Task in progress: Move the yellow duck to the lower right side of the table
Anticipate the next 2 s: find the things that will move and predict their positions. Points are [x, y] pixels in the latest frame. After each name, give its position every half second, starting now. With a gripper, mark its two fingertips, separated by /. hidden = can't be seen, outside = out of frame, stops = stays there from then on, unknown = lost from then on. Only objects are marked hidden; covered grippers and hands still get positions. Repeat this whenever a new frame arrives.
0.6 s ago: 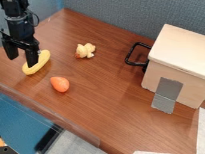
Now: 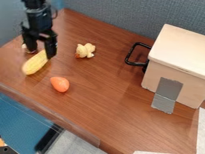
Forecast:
yellow toy duck: [85, 51] [85, 51] [85, 51] [85, 54] [84, 57]
black robot gripper: [33, 51]/[51, 58] [57, 43]/[75, 50] [73, 49]/[90, 57] [73, 55]/[88, 62] [74, 62]/[85, 68]

